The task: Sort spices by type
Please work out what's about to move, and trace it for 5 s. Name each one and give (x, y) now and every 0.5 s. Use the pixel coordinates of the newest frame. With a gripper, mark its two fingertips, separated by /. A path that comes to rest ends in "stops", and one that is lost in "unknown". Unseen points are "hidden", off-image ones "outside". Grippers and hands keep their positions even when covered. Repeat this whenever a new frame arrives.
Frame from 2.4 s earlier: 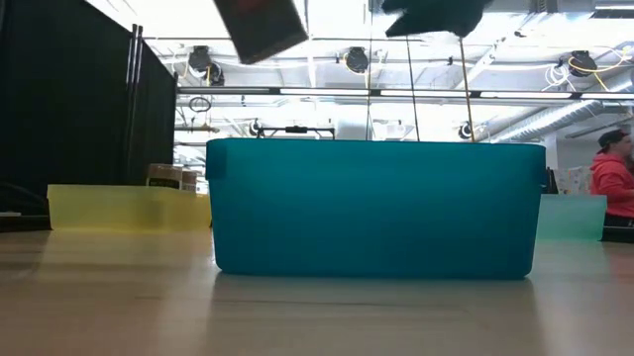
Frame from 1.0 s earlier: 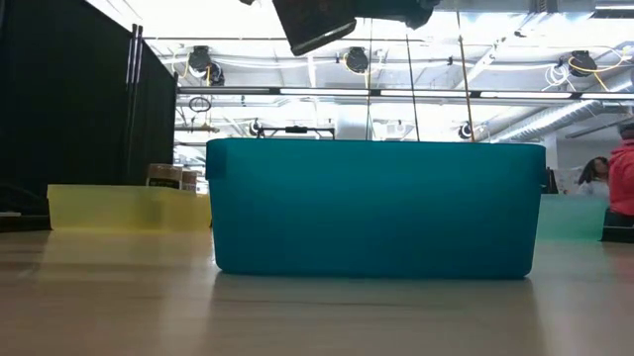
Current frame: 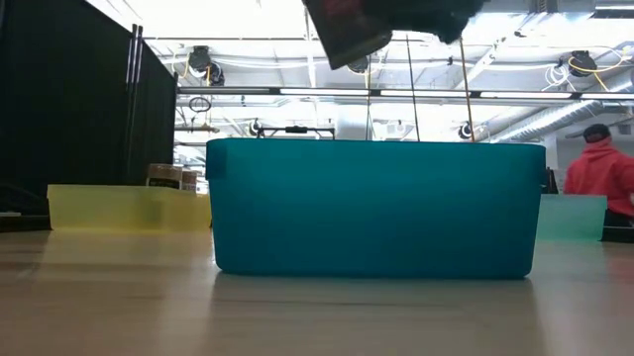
red rectangular spice tin: (345, 16) hidden hidden hidden hidden hidden hidden hidden (351, 16) (317, 37) (318, 34)
robot's left gripper: outside outside outside outside outside outside outside outside (347, 23)/(350, 14) (307, 54)/(305, 51) (308, 49)/(305, 44)
robot's right gripper: (365, 10)/(368, 22) outside outside outside outside outside outside outside outside/(425, 7) outside outside

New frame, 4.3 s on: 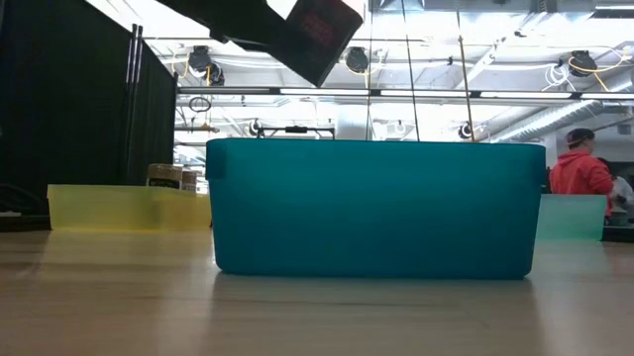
red rectangular spice tin: (317, 38) (318, 35) (318, 32) (319, 30) (357, 71) (421, 117) (476, 115) hidden hidden hidden hidden
robot's left gripper: (308, 54)/(306, 49) (308, 53)/(305, 49) (309, 49)/(305, 43) (311, 46)/(306, 39) (312, 41)/(313, 30) (295, 48)/(309, 48) (285, 44)/(304, 45) stops
robot's right gripper: outside outside (337, 3)/(342, 22) (329, 10)/(332, 20) (331, 18)/(335, 28) (416, 97)/(426, 101) (476, 95)/(492, 96) (488, 135)/(507, 136) (493, 183)/(513, 185) (490, 191)/(510, 194) (485, 190)/(513, 194)

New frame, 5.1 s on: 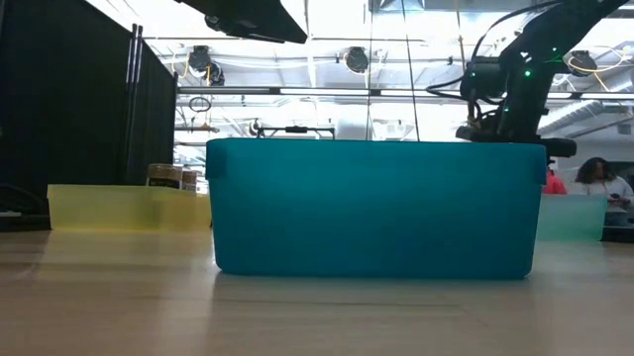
robot's left gripper: (285, 41)/(304, 42) (285, 41)/(304, 42) (285, 41)/(304, 42) (285, 41)/(304, 42) (285, 41)/(304, 42) (285, 41)/(304, 42) (285, 40)/(304, 42) (289, 38)/(308, 38) (293, 34)/(311, 33) (293, 9)/(310, 1) outside
robot's right gripper: (483, 190)/(514, 194) (477, 172)/(505, 177) (529, 192)/(534, 191) (520, 194)/(520, 194) (500, 183)/(500, 183) (492, 203)/(492, 203) (506, 199)/(506, 199) (426, 127)/(426, 127) (381, 112)/(381, 112) (368, 46)/(368, 46) (378, 21)/(378, 21)

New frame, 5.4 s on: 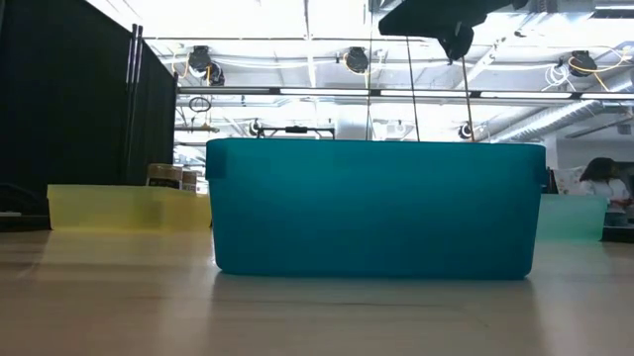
robot's left gripper: outside outside outside outside outside outside outside outside outside outside (64, 73)/(45, 31)
robot's right gripper: (380, 28)/(380, 28) (380, 28)/(380, 28) (379, 30)/(379, 30) (379, 32)/(379, 32) (379, 33)/(379, 33) (379, 33)/(379, 33) (379, 33)/(379, 33) (379, 33)/(379, 33) (379, 33)/(379, 33) (379, 33)/(379, 33) (377, 53)/(377, 53)

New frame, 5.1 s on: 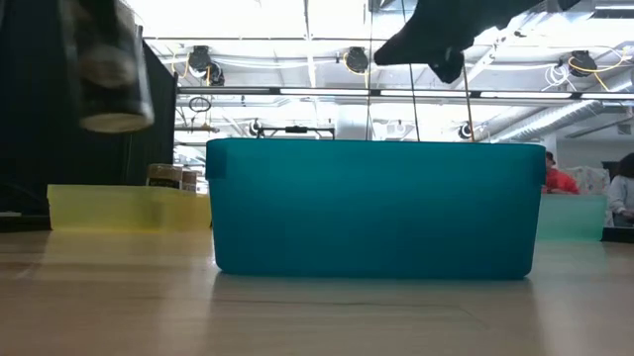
brown-lidded spice jar: (106, 59) (140, 95) (149, 135) (151, 163) (146, 180) (149, 185) (150, 193) stops
robot's left gripper: (105, 72)/(102, 41) (137, 98)/(150, 95) (142, 131)/(157, 129) (142, 157)/(156, 156) (139, 172)/(153, 172) (142, 179)/(156, 178) (133, 175)/(148, 174) (139, 146)/(157, 147) (130, 137)/(147, 151) (141, 164)/(142, 165) (149, 170)/(149, 170)
robot's right gripper: (376, 58)/(376, 58) (381, 90)/(381, 90) (386, 97)/(386, 97) stops

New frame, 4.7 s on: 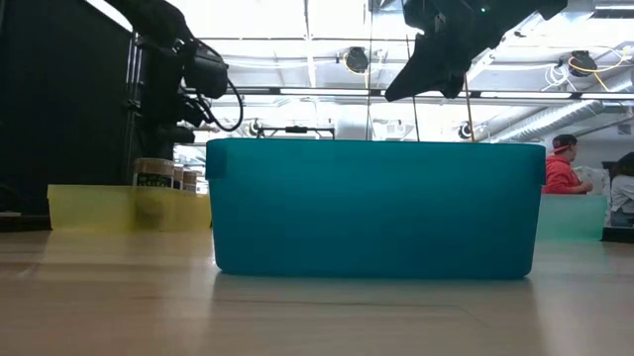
robot's left gripper: (144, 167)/(144, 167) (151, 171)/(151, 171) (153, 165)/(153, 165) (157, 168)/(157, 168) (165, 182)/(165, 182) (161, 160)/(161, 160) (230, 49)/(230, 49) (156, 20)/(156, 20) (144, 43)/(144, 43) (154, 61)/(154, 61) (166, 90)/(166, 90)
robot's right gripper: (386, 97)/(386, 97) (386, 97)/(386, 97) (386, 97)/(386, 97) (386, 97)/(386, 97) (386, 97)/(386, 97) (386, 97)/(386, 97) (364, 48)/(364, 48) (420, 30)/(420, 30) (472, 21)/(472, 21) (496, 33)/(496, 33) (503, 34)/(503, 34)

